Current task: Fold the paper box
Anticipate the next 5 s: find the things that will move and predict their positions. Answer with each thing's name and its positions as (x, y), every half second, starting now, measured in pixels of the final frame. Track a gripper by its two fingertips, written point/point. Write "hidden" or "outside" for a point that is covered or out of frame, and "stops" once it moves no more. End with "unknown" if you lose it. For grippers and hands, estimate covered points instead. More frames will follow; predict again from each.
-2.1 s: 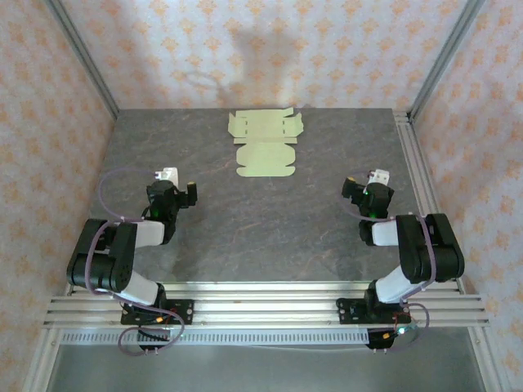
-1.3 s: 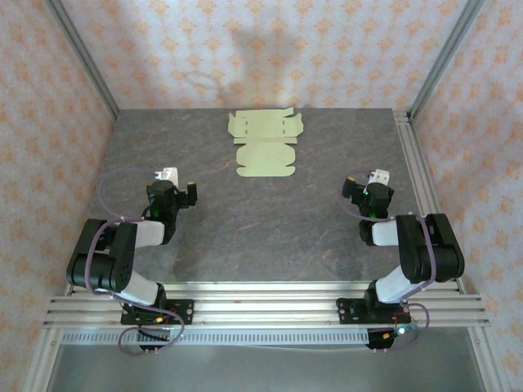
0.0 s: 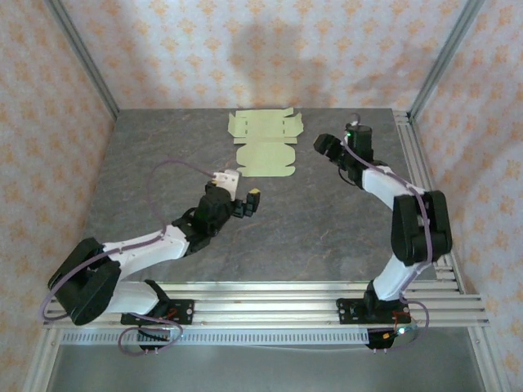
light green paper box blank: (266, 141) (266, 141) (266, 142) (266, 142) (266, 142) (275, 149) (263, 174) (263, 174) (262, 172) (259, 178) (255, 186)
robot's left gripper: (225, 182)/(254, 190) (230, 185)/(259, 192) (228, 186)/(257, 192) (228, 186)/(257, 191) (228, 186)/(257, 191) (220, 185)/(249, 185) (207, 186)/(234, 178) (209, 188)/(236, 180) (207, 189)/(234, 181) (208, 191)/(235, 184) (219, 191)/(241, 182)
robot's right gripper: (318, 142)/(333, 151) (299, 158)/(305, 163) (288, 167)/(293, 171) (291, 162)/(301, 169) (293, 168)/(296, 170) (295, 179)/(296, 179) (283, 195)/(293, 200) (305, 155)/(315, 162) (301, 163)/(301, 163) (298, 187)/(298, 187) (298, 163)/(314, 174)

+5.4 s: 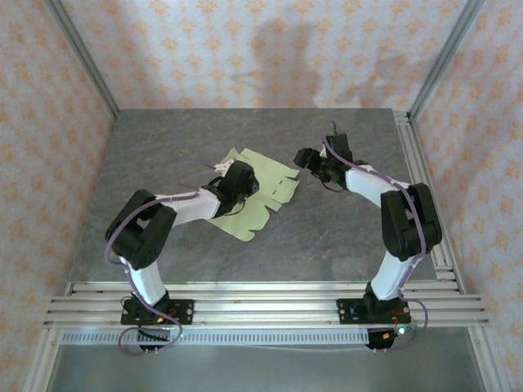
light green paper box blank: (252, 193) (252, 192) (252, 191) (253, 189) (257, 187) (259, 193) (261, 195) (263, 194) (266, 194) (266, 200) (263, 199)
robot's left gripper: (247, 185)/(252, 181) (245, 190)/(248, 188) (247, 190)/(250, 188) (247, 190)/(253, 186) (234, 193)/(248, 186) (241, 196)/(250, 192) (245, 201)/(253, 198) (245, 201)/(254, 197) (238, 194)/(253, 188) (216, 192)/(236, 181) (208, 199)/(231, 186)
robot's right gripper: (298, 159)/(312, 168) (291, 160)/(306, 166) (278, 161)/(289, 164) (277, 168)/(278, 169) (289, 175)/(289, 175) (295, 198)/(295, 198) (295, 184)/(299, 185) stops

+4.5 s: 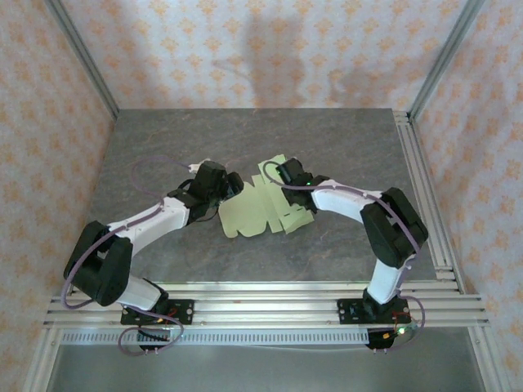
light green paper box blank: (266, 200) (263, 199) (262, 199) (262, 198) (263, 197) (259, 199) (255, 201) stops
robot's left gripper: (216, 192)/(236, 181) (208, 199)/(232, 185) (206, 200)/(230, 187) (206, 200)/(230, 187) (210, 190)/(235, 178) (216, 184)/(240, 178) (225, 173)/(243, 173) (234, 175)/(248, 175) (237, 176)/(250, 176) (247, 183)/(259, 184) (251, 193)/(260, 192)
robot's right gripper: (299, 187)/(300, 187) (296, 185)/(296, 185) (297, 183)/(297, 183) (295, 183)/(295, 183) (294, 184)/(294, 184) (290, 176)/(290, 176) (286, 180)/(286, 180) (286, 182)/(286, 182) (288, 181)/(288, 181) (289, 182)/(290, 182) (292, 186)/(292, 186)

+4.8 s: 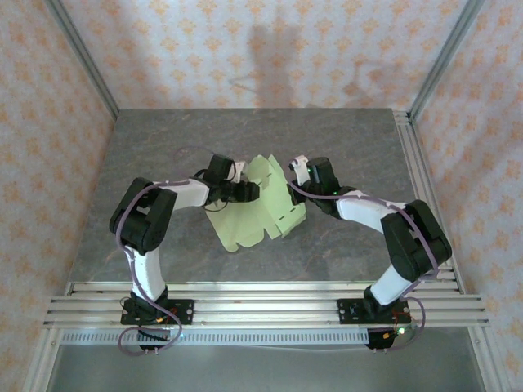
light green paper box blank: (256, 203) (257, 203) (258, 203) (258, 206) (258, 209) (257, 213) (256, 216) (256, 220) (256, 222) stops
robot's left gripper: (249, 194)/(259, 193) (251, 192)/(256, 192) (252, 192)/(255, 193) (249, 197)/(253, 197) (227, 179)/(239, 177) (216, 182)/(239, 174) (229, 160)/(252, 154) (256, 154)/(278, 155) (263, 168)/(283, 171) (263, 172)/(283, 176) (256, 172)/(272, 174)
robot's right gripper: (290, 185)/(290, 184) (291, 185)/(291, 185) (291, 185)/(291, 184) (290, 186)/(290, 186) (289, 186)/(289, 186) (284, 190)/(284, 190) stops

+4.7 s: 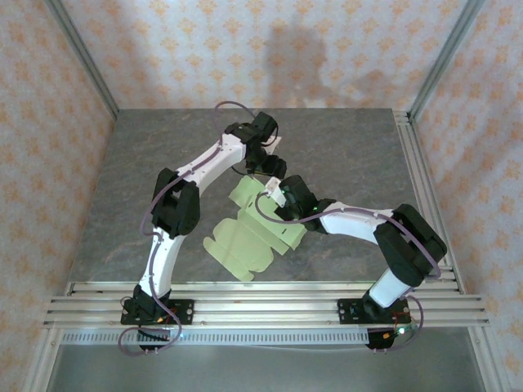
light green paper box blank: (256, 227) (256, 225) (256, 224) (257, 222) (257, 223) (257, 223) (256, 220) (257, 221) (257, 221) (257, 217) (259, 215)
robot's left gripper: (265, 173)/(280, 176) (257, 169)/(271, 169) (265, 158)/(277, 158) (261, 174)/(272, 174) (262, 182)/(274, 180) (268, 187)/(277, 184) (272, 185)/(275, 183) (272, 185)/(277, 182) (268, 186)/(279, 180) (240, 182)/(265, 170) (214, 169)/(239, 153)
robot's right gripper: (282, 198)/(282, 198) (285, 193)/(285, 193) (284, 194)/(284, 194) (284, 194)/(284, 193) (285, 194)/(285, 194) (285, 194)/(285, 194) (285, 194)/(285, 194) (286, 194)/(286, 194) (286, 193)/(286, 193) (279, 185)/(279, 185) (290, 191)/(290, 191)

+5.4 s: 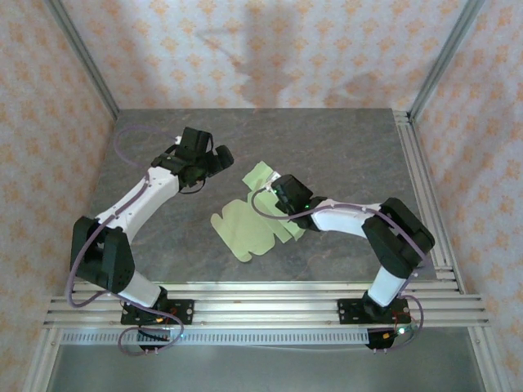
light green paper box blank: (260, 213) (253, 209) (253, 212) (253, 212) (253, 212) (253, 212) (253, 212) (255, 212) (257, 209) (262, 195) (264, 196)
robot's left gripper: (200, 172)/(226, 158) (198, 174)/(224, 161) (196, 175)/(222, 162) (196, 175)/(222, 162) (195, 175)/(221, 162) (195, 175)/(221, 162) (195, 175)/(221, 162) (195, 175)/(221, 162) (190, 176)/(216, 163) (184, 172)/(209, 157) (178, 172)/(203, 157)
robot's right gripper: (291, 189)/(291, 189) (282, 184)/(282, 184) (285, 194)/(290, 192) (284, 198)/(290, 195) (285, 201)/(289, 199) (285, 201)/(289, 199) (285, 200)/(289, 198) (287, 197)/(287, 197) (288, 187)/(288, 187) (285, 173)/(285, 173) (279, 172)/(279, 172)

